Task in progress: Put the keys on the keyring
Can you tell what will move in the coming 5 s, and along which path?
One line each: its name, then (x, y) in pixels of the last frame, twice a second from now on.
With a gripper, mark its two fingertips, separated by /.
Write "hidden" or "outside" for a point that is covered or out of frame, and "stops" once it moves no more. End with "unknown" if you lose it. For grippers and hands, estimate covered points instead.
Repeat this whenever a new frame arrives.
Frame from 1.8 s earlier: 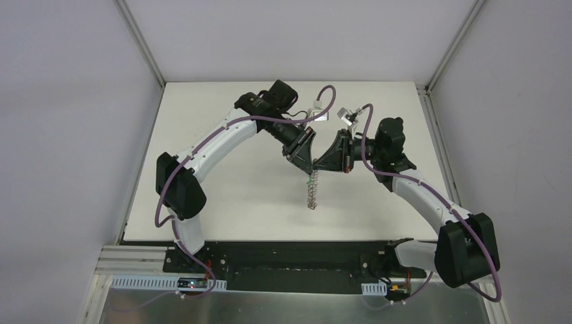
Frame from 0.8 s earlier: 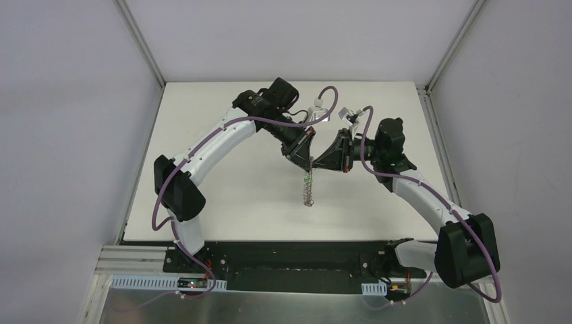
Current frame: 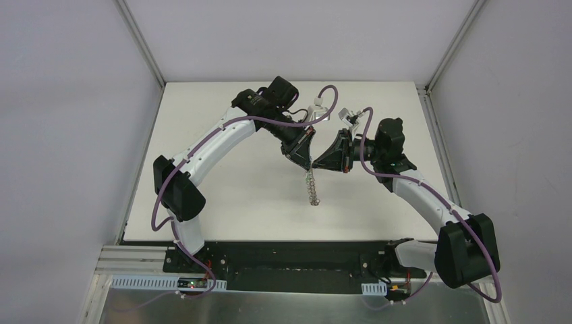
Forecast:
large metal ring with small keyrings: (311, 182) (310, 183) (307, 180) (305, 187) (307, 194) (309, 189) (311, 191) (311, 188) (310, 178) (311, 172) (313, 170)
key with green tag: (310, 177) (309, 177) (307, 174) (305, 179) (306, 186) (308, 184) (309, 185) (308, 181) (307, 172) (310, 166) (311, 164)
robot's left gripper: (310, 166)/(310, 167) (310, 166)/(310, 166) (307, 163)/(307, 164) (303, 172)/(303, 173) (308, 179)/(308, 179) (310, 178)/(310, 178) (310, 177)/(310, 177) (308, 173)/(309, 174) (307, 151)/(310, 155) (310, 149)/(313, 153) (304, 142)/(307, 145)
robot's right gripper: (313, 164)/(313, 164) (313, 165)/(313, 165) (313, 167)/(313, 166) (314, 171)/(313, 167) (312, 174)/(311, 170) (310, 173)/(310, 172) (309, 173)/(309, 173) (309, 171)/(309, 171) (311, 159)/(311, 159) (313, 151)/(313, 151) (314, 152)/(314, 152)

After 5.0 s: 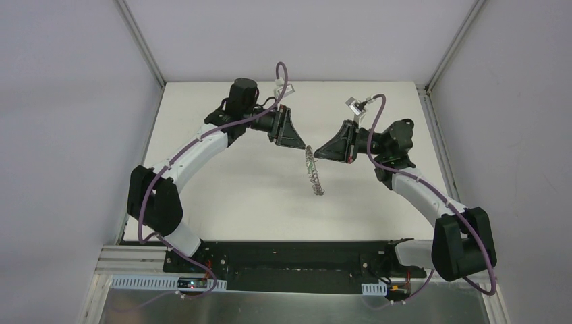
large metal ring with small keyrings: (314, 170) (311, 174) (311, 173) (312, 172) (312, 172) (312, 170) (308, 177) (305, 187) stops
key with green tag: (311, 164) (310, 164) (311, 164) (310, 164) (311, 164) (310, 164) (307, 170) (305, 179) stops
robot's left gripper: (303, 141)/(307, 145) (307, 141)/(309, 145) (311, 151)/(312, 155) (314, 154)/(314, 157) (313, 156)/(314, 157) (315, 154)/(315, 155) (310, 157)/(310, 158) (303, 172)/(304, 173) (307, 170)/(308, 171) stops
robot's right gripper: (314, 153)/(314, 153) (315, 152)/(315, 152) (315, 151)/(315, 151) (315, 150)/(315, 150) (315, 151)/(315, 151) (315, 150)/(315, 150) (316, 154)/(316, 152) (312, 168)/(311, 163) (309, 173)/(308, 170) stops

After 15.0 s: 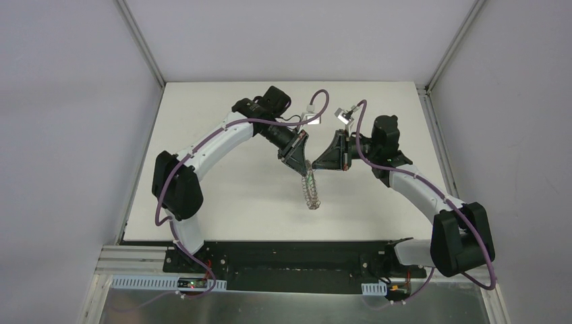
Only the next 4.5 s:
robot's left gripper: (308, 173)/(309, 173) (310, 172)/(311, 173) (311, 171)/(312, 172) (310, 170)/(311, 172) (312, 167)/(313, 169) (314, 165)/(314, 165) (313, 163)/(313, 164) (311, 162)/(311, 163) (308, 159)/(309, 161) (312, 162)/(314, 164)

